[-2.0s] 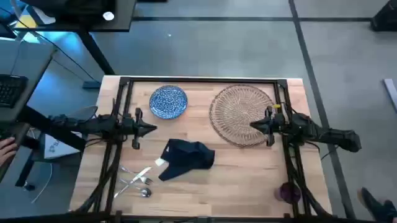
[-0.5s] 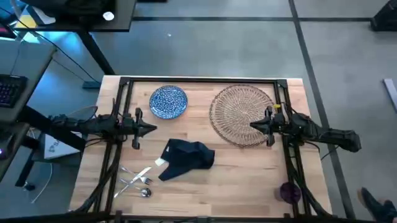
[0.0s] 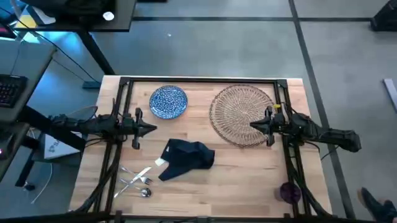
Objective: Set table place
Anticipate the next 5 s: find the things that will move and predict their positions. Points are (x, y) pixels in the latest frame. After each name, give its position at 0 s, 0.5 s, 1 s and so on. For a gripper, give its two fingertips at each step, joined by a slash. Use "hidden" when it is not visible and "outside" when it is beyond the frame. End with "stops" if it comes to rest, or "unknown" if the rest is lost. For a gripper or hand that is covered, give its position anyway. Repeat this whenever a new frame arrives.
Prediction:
dark blue cloth napkin: (185, 157) (185, 157) (185, 157) (185, 157) (185, 157) (185, 157) (185, 157) (185, 157) (187, 157) (191, 157) (193, 140)
left gripper: (157, 127)/(157, 128) (157, 127)/(157, 128) (157, 127)/(157, 128) (156, 124)/(156, 125) (162, 126)/(161, 128) (173, 130)/(172, 135) (184, 134)/(182, 141) (192, 146)/(188, 155) (194, 152)/(190, 162) (196, 154)/(194, 159) (194, 132)/(193, 135)
right gripper: (250, 124)/(250, 125) (250, 124)/(250, 125) (250, 124)/(250, 125) (251, 122)/(251, 123) (246, 122)/(246, 124) (236, 122)/(236, 126) (226, 122)/(226, 128) (222, 127)/(222, 134) (218, 138)/(218, 145) (216, 146)/(218, 152) (213, 143)/(212, 150)

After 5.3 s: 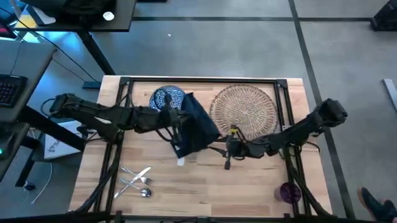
dark blue cloth napkin: (194, 126) (192, 129) (191, 128) (190, 127) (189, 127) (186, 123) (186, 118) (187, 120) (187, 122) (187, 123) (191, 121)
left gripper: (192, 115)/(192, 118) (189, 111)/(189, 113) (187, 109)/(187, 111) (184, 106)/(184, 108) (184, 105)/(184, 108) (181, 102)/(181, 105) (178, 98)/(178, 100) (180, 98)/(180, 100) (179, 99)/(179, 101) (177, 100)/(177, 103) (176, 103)/(176, 106)
right gripper: (210, 140)/(208, 147) (204, 134)/(201, 143) (200, 131)/(198, 140) (197, 128)/(196, 138) (194, 129)/(194, 138) (197, 132)/(197, 136) (192, 131)/(192, 137) (186, 131)/(188, 140) (187, 132)/(187, 141) (189, 133)/(187, 141) (198, 128)/(197, 134)

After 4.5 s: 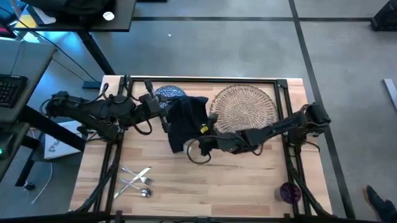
dark blue cloth napkin: (187, 123) (191, 121) (195, 120) (198, 105) (202, 85) (196, 111) (194, 141) (190, 157) (191, 160) (197, 175) (200, 178)
left gripper: (177, 100)/(177, 103) (176, 103)/(176, 106) (176, 106)/(176, 108) (176, 91)/(176, 94) (180, 76)/(180, 78) (173, 114)/(173, 116) (177, 167)/(177, 170) (181, 193)/(179, 195) (175, 194)/(173, 196) (164, 193)/(157, 198) (185, 172)/(178, 180)
right gripper: (189, 133)/(187, 141) (198, 128)/(197, 134) (207, 124)/(207, 126) (225, 84)/(224, 86) (237, 61)/(235, 63) (229, 106)/(228, 108) (221, 165)/(220, 168) (214, 187)/(214, 190) (213, 186)/(214, 191) (228, 186)/(231, 195) (212, 170)/(216, 179)

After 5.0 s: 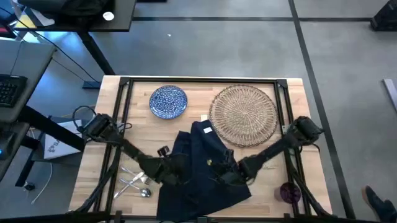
dark blue cloth napkin: (200, 178) (201, 178) (200, 178) (193, 177) (193, 177) (193, 177) (193, 177) (190, 176) (189, 173) stops
left gripper: (185, 172)/(178, 180) (185, 166)/(178, 175) (182, 160)/(176, 170) (170, 156)/(164, 166) (172, 155)/(166, 166) (171, 155)/(165, 166) (169, 158)/(163, 168) (166, 162)/(159, 172) (165, 163)/(158, 172) (163, 163)/(157, 171) (161, 165)/(155, 173)
right gripper: (212, 170)/(216, 179) (212, 155)/(215, 162) (213, 144)/(215, 149) (217, 147)/(219, 151) (218, 138)/(220, 145) (219, 128)/(220, 135) (219, 134)/(220, 141) (203, 143)/(205, 147) (198, 134)/(199, 137) (197, 124)/(199, 128) (202, 125)/(203, 129)

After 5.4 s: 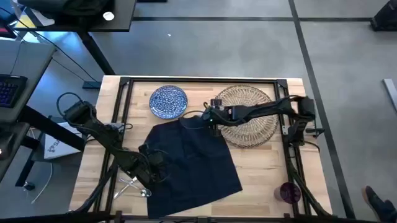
dark blue cloth napkin: (190, 168) (190, 167) (190, 167) (190, 167) (190, 165) (190, 164) (190, 164) (190, 164) (190, 162) (190, 159) (189, 156)
left gripper: (160, 167)/(154, 174) (156, 159)/(149, 167) (152, 152)/(146, 160) (152, 152)/(146, 160) (149, 150)/(144, 158) (146, 149)/(142, 156) (150, 140)/(147, 148) (156, 130)/(153, 138) (156, 126)/(154, 132) (155, 123)/(154, 127) (154, 120)/(153, 122)
right gripper: (209, 121)/(211, 125) (210, 117)/(212, 122) (210, 111)/(212, 119) (208, 113)/(210, 120) (210, 113)/(211, 118) (212, 113)/(213, 116) (212, 114)/(214, 116) (213, 114)/(214, 116) (213, 112)/(215, 115) (214, 111)/(215, 113) (215, 109)/(216, 111)

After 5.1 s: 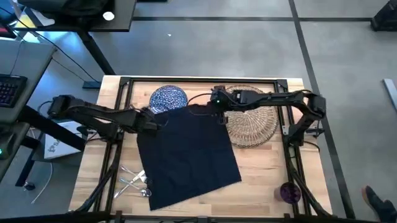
dark blue cloth napkin: (189, 155) (192, 153) (194, 163) (195, 169) (195, 172) (195, 173) (195, 173) (195, 173) (195, 173) (196, 171) (197, 169)
left gripper: (154, 119)/(153, 121) (149, 127)/(148, 129) (149, 152)/(148, 154) (152, 171)/(151, 173) (156, 185)/(155, 187) (159, 185)/(155, 190) (160, 176)/(155, 182) (161, 171)/(155, 177) stops
right gripper: (215, 108)/(216, 111) (225, 112)/(227, 115) (232, 134)/(234, 137) (234, 156)/(235, 159) (233, 175)/(234, 177) (233, 174)/(236, 179) (228, 167)/(232, 174) (224, 152)/(227, 159) (224, 145)/(227, 152) (222, 139)/(224, 144) (219, 135)/(220, 138)

